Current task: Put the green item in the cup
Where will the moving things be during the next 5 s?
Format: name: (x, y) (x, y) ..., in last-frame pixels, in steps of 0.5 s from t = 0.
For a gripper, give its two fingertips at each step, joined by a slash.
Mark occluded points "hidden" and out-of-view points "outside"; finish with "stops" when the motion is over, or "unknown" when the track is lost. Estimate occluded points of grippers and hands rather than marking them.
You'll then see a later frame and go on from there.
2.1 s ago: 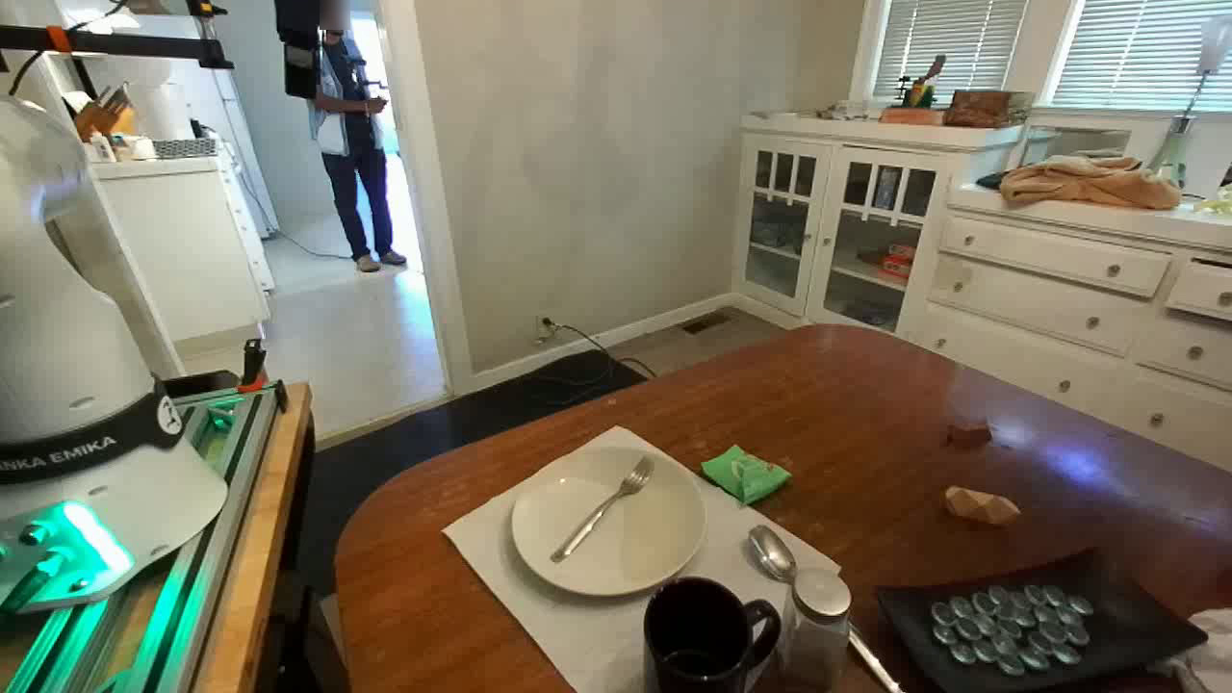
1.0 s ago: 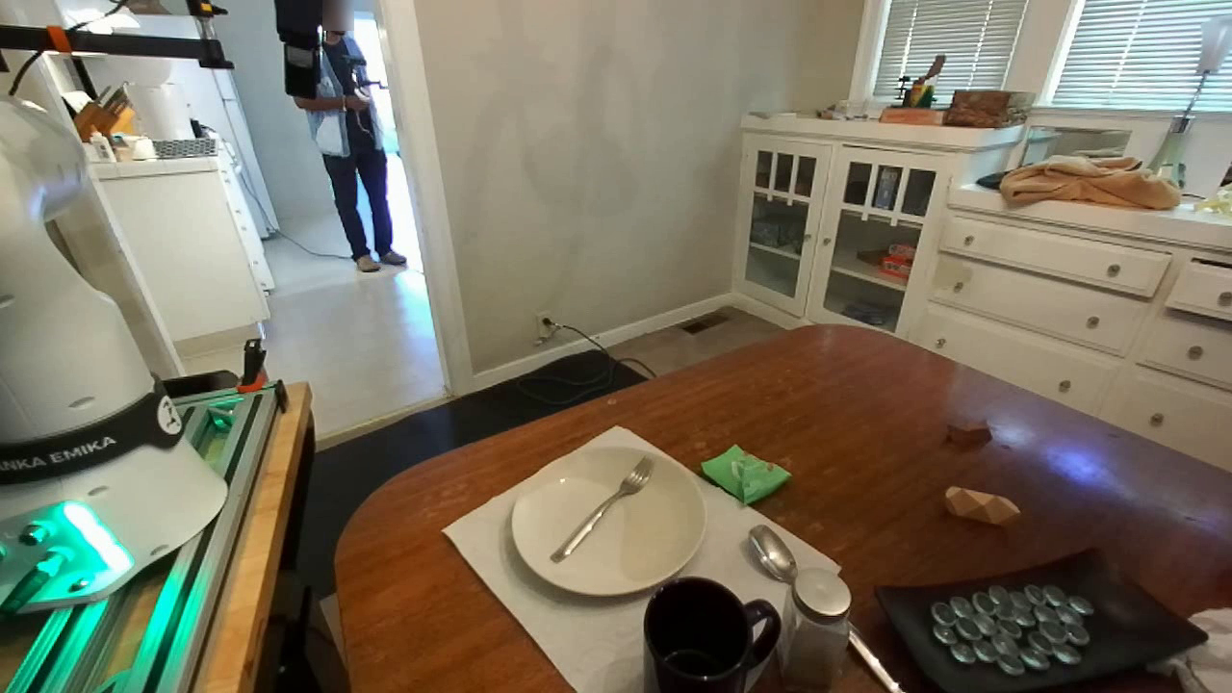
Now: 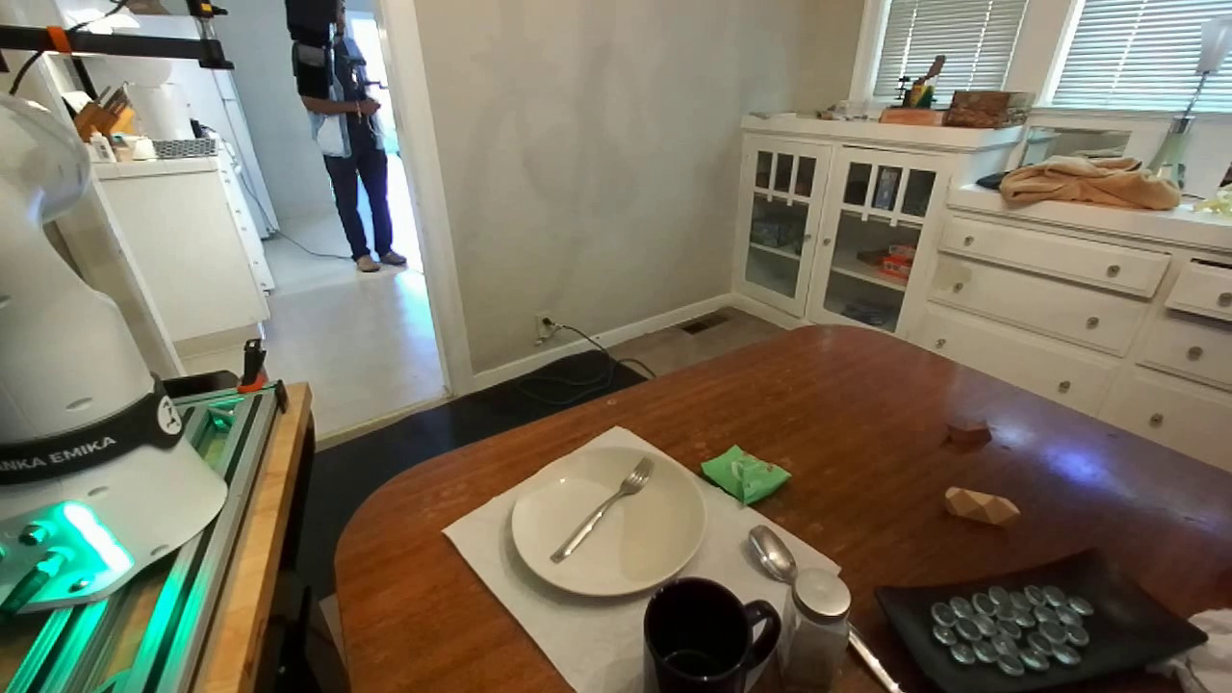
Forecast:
gripper: (316, 98)/(321, 86) (449, 142)/(419, 125) (598, 220)/(553, 195) (681, 295)/(632, 263) (691, 301)/(642, 268) (691, 301)/(642, 268) (695, 319)/(648, 285) (711, 400)/(668, 366) (783, 421)/(734, 392) (797, 447)/(745, 419) (761, 478)/(713, 444)

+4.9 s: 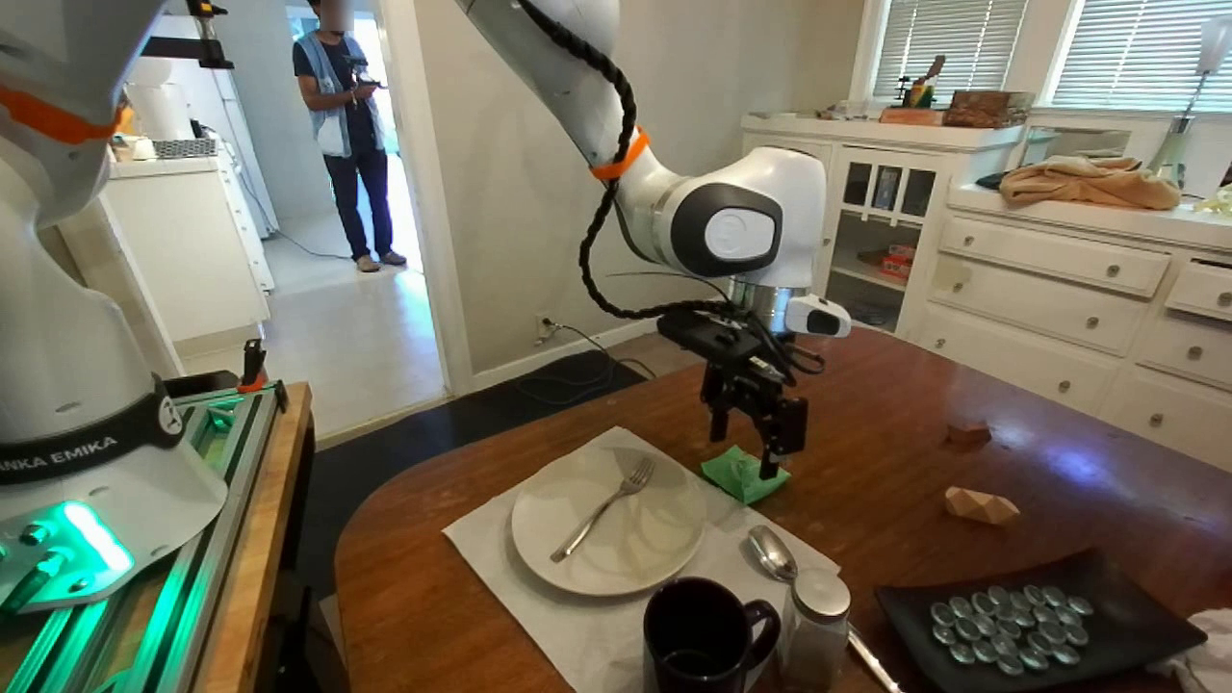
green packet: (743, 474) (743, 474) (746, 473) (748, 472) (753, 465) (765, 459) (744, 406) (648, 381) (607, 411) (653, 463) (683, 508)
gripper: (768, 476)/(720, 443) (735, 483)/(691, 449) (740, 488)/(698, 455) (751, 473)/(712, 446) (759, 470)/(737, 455) (761, 460)/(757, 457) (770, 408)/(765, 405) (640, 355)/(636, 351) (570, 430)/(567, 425) (633, 473)/(628, 467) (684, 505)/(677, 498)

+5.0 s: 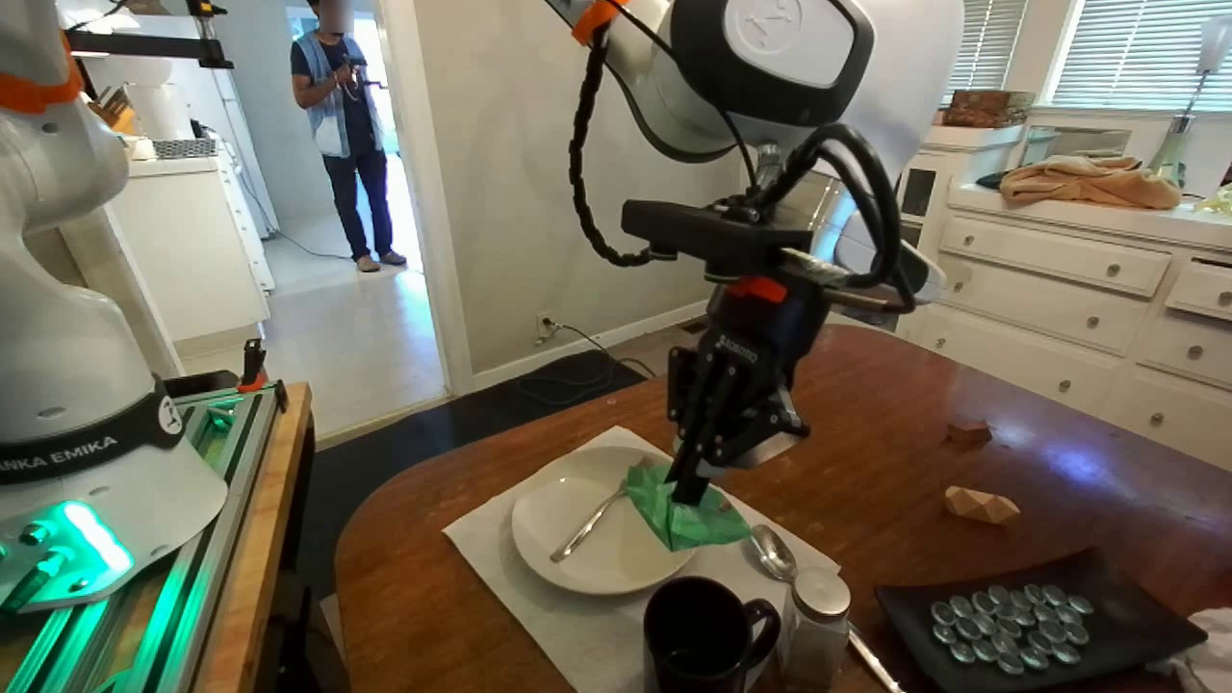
green packet: (683, 508) (675, 561) (680, 590) (696, 599) (712, 608) (716, 616) (716, 619) (723, 614) (713, 638) (716, 655) (733, 655)
black mug: (703, 647) (703, 647) (708, 648) (718, 650) (728, 652) stops
gripper: (684, 505)/(677, 498) (679, 556)/(673, 548) (660, 598)/(654, 589) (670, 627)/(665, 618) (713, 624)/(708, 615) (720, 616)/(715, 608) (720, 623)/(715, 614) (722, 613)/(717, 604) (707, 641)/(702, 631) (709, 655)/(704, 645) (724, 650)/(719, 641)

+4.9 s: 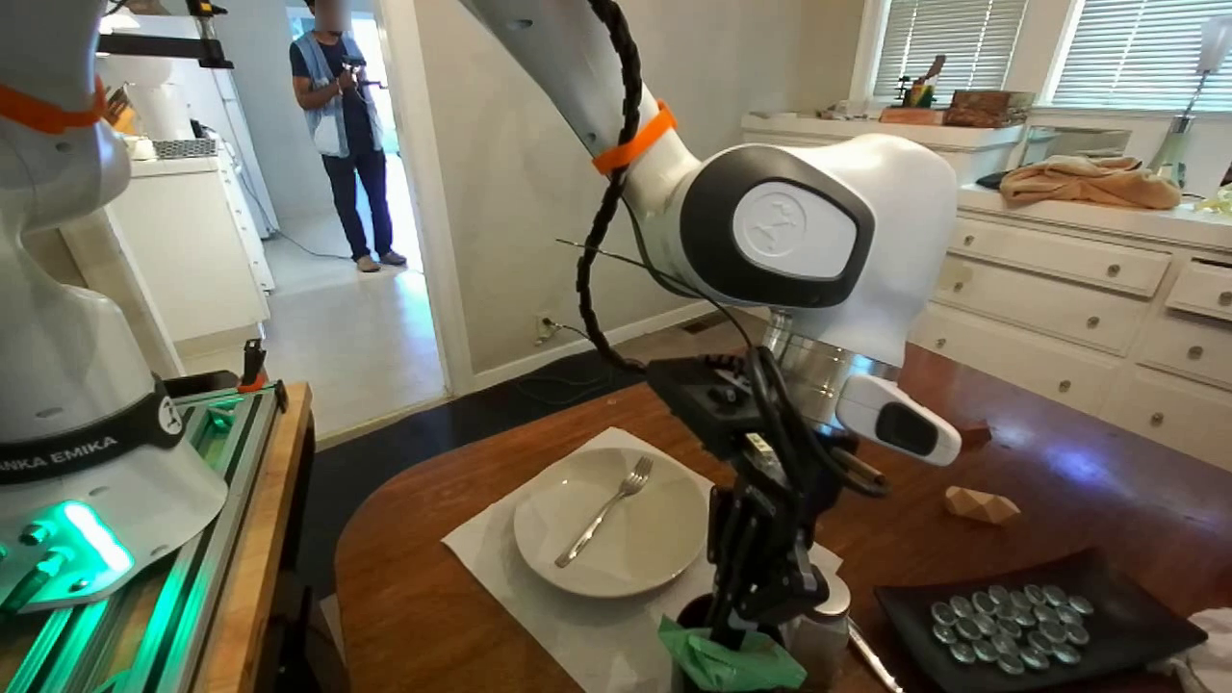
green packet: (732, 656) (737, 651) (736, 651) (735, 651) (735, 651) (736, 650) (739, 654) (734, 640) (728, 626) stops
gripper: (722, 653)/(717, 644) (734, 642)/(720, 619) (812, 591)/(760, 533) (811, 562)/(775, 518) (696, 609)/(695, 605) (673, 618)/(673, 617) (701, 646)/(700, 645) (712, 646)/(712, 646) (697, 624)/(697, 623) (750, 561)/(749, 561) (752, 576)/(752, 575)

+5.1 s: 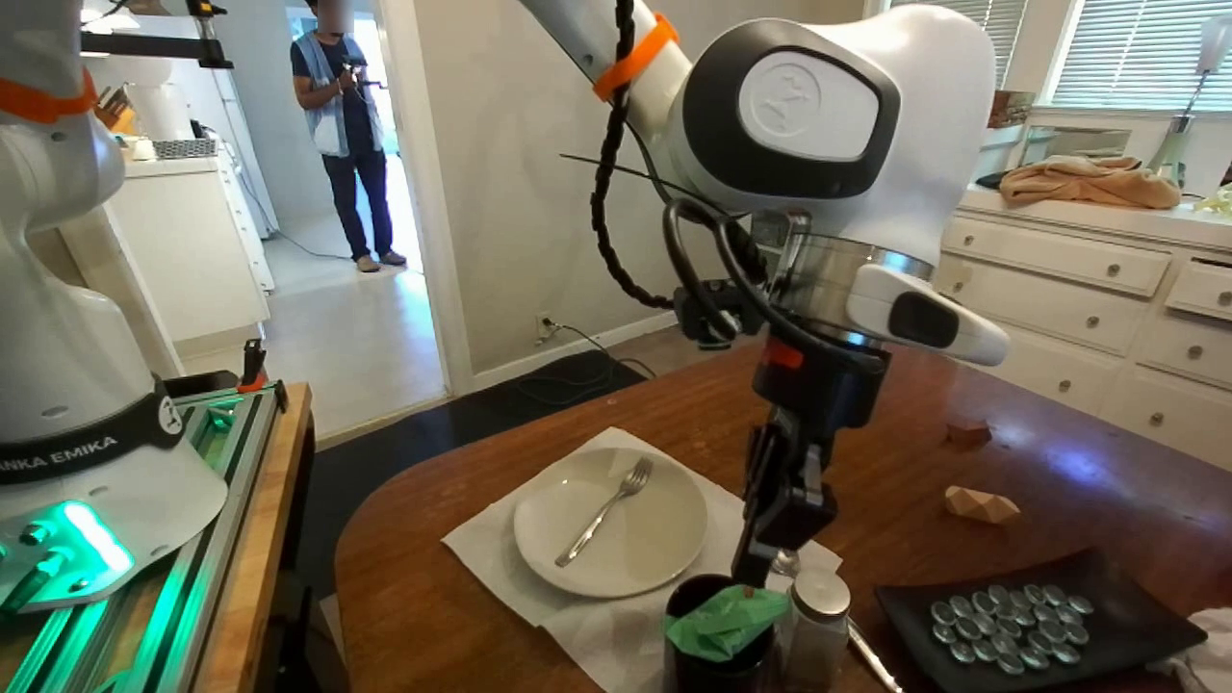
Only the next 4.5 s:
green packet: (728, 622) (728, 622) (728, 622) (729, 622) (728, 625) (728, 636) (724, 654) (734, 653) (745, 645) (745, 645)
gripper: (746, 585)/(746, 585) (671, 615)/(671, 614) (659, 622)/(659, 622) (658, 625)/(658, 624) (698, 622)/(698, 621) (704, 646)/(704, 646) (668, 675)/(668, 675) (720, 647)/(720, 646) (783, 535)/(783, 535) (753, 451)/(750, 443)

